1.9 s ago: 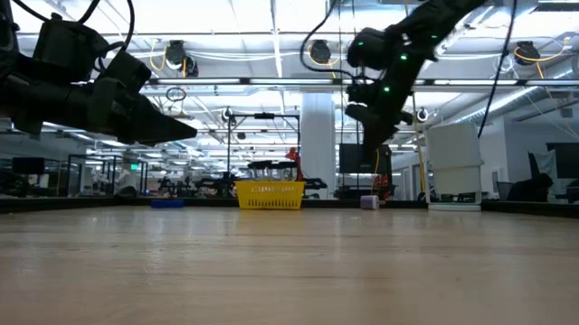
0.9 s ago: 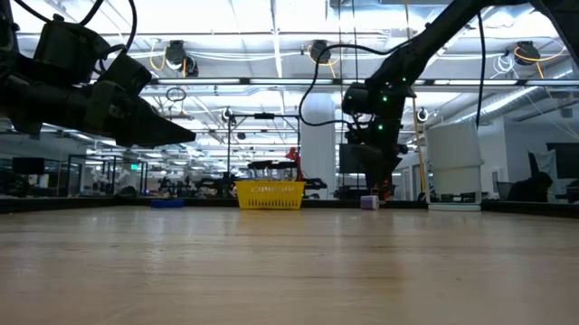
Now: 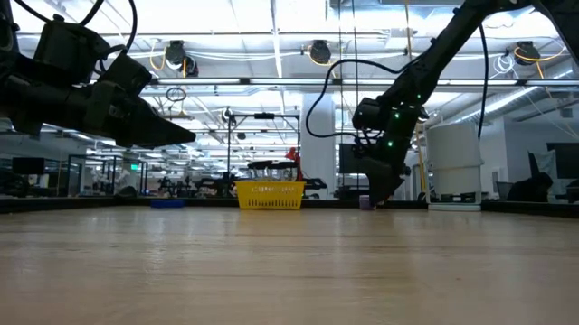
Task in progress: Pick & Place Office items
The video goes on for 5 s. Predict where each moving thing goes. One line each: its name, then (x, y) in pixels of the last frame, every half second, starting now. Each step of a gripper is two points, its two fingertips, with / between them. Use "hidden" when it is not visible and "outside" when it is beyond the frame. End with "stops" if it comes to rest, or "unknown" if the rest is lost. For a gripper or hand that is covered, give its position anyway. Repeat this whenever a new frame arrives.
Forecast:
small purple and white item: (368, 202) (357, 203) (348, 202) (344, 202) (337, 192) (267, 179) (212, 185) (191, 196) (185, 209) stops
robot's left gripper: (195, 136)/(195, 136) (195, 137)/(195, 136) (195, 137)/(195, 136) (195, 137)/(195, 137) (195, 137)/(195, 136) (195, 137)/(195, 136) (195, 138)/(194, 138) (195, 139)/(194, 138) (193, 141)/(192, 140) (220, 144)/(220, 143) (216, 119)/(215, 116)
robot's right gripper: (378, 202)/(386, 200) (365, 199)/(371, 197) (361, 204)/(364, 202) (359, 201)/(360, 201) (353, 194)/(354, 193) (305, 166)/(305, 166) (219, 192)/(220, 191) (221, 202)/(222, 201) (249, 147)/(249, 145) (333, 110)/(333, 110) (351, 93)/(351, 93)

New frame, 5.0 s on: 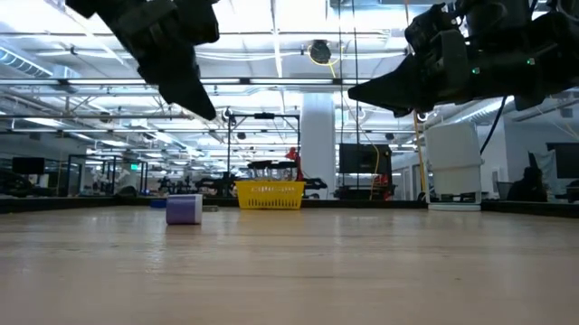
small purple and white item: (185, 209) (185, 209) (185, 209) (185, 209) (163, 183) (127, 139) hidden hidden hidden hidden hidden
robot's left gripper: (216, 119)/(215, 116) (213, 102)/(212, 98) (177, 133)/(174, 122) (185, 189)/(176, 187) (194, 218)/(188, 222) (177, 177)/(171, 174) outside outside outside (38, 94)/(17, 85) (170, 112)/(170, 112)
robot's right gripper: (351, 93)/(351, 93) (351, 95)/(351, 95) (351, 96)/(351, 96) (352, 102)/(352, 102) (352, 102)/(352, 102) (353, 103)/(353, 103) (353, 106)/(353, 106) stops

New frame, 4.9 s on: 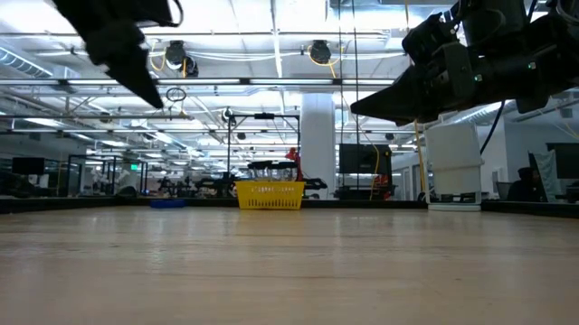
flat blue box: (167, 203) (167, 203) (167, 203) (167, 203) (167, 203) (169, 203) (173, 204) (176, 204) (176, 200) (188, 182) (255, 174)
robot's left gripper: (160, 108)/(160, 108) (175, 142)/(175, 142) (159, 176)/(168, 178) (155, 193)/(171, 196) (163, 200)/(178, 204) (162, 204)/(173, 207) (162, 206)/(169, 209) (166, 206)/(176, 209) (162, 207)/(167, 209) (170, 186)/(172, 187) (245, 180)/(247, 175)

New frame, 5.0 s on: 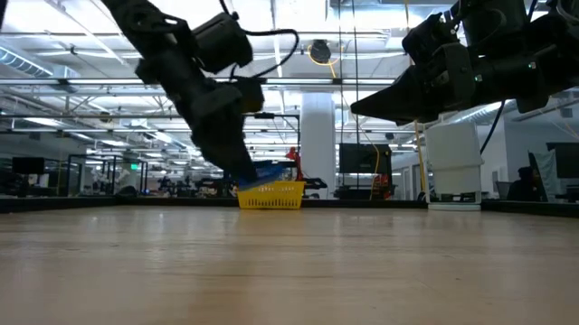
flat blue box: (259, 176) (333, 200) (341, 214) (341, 214) (341, 214) (341, 214) (341, 214) (342, 213) (351, 205) (500, 130) hidden
robot's left gripper: (250, 182)/(251, 177) (322, 206)/(325, 206) (317, 215)/(320, 215) (294, 168)/(293, 168) (246, 140)/(246, 140) (232, 140)/(231, 139) (231, 142)/(230, 141) stops
robot's right gripper: (354, 109)/(354, 109) (354, 111)/(354, 111) (355, 111)/(355, 112) (355, 113)/(355, 113) (349, 141)/(348, 142) (348, 187)/(348, 183) (341, 205)/(337, 200) (351, 220)/(347, 216) (363, 212)/(360, 210) (515, 126)/(501, 137) outside

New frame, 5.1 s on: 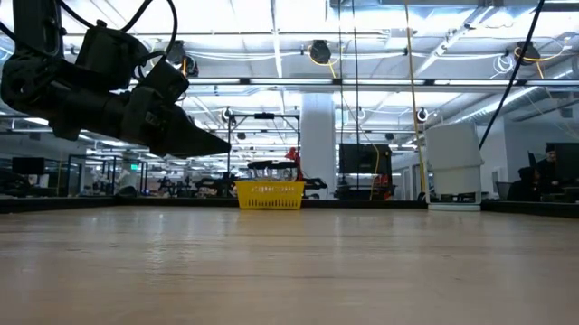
robot's left gripper: (230, 147)/(229, 146) (230, 149)/(229, 148) (229, 150)/(228, 149) (229, 150)/(228, 149) (231, 143)/(230, 142) (198, 127)/(197, 127) (195, 123)/(194, 122) (191, 116)/(190, 115) (185, 118)/(184, 117) (178, 111)/(177, 110) (167, 103)/(166, 103)
robot's right gripper: outside outside outside outside outside (395, 114)/(395, 114) (404, 107)/(404, 107) (430, 82)/(430, 82) (425, 87)/(425, 87) (428, 94)/(428, 94) (429, 92)/(429, 92)

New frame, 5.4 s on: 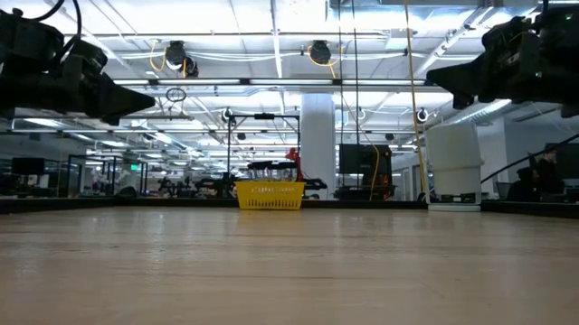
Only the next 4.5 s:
robot's left gripper: (156, 102)/(155, 101) (153, 91)/(153, 90) (151, 73)/(151, 71) stops
robot's right gripper: (432, 90)/(432, 90) (434, 93)/(434, 93) (433, 88)/(433, 88) (431, 107)/(431, 107) (432, 88)/(432, 88) (437, 87)/(437, 87) stops

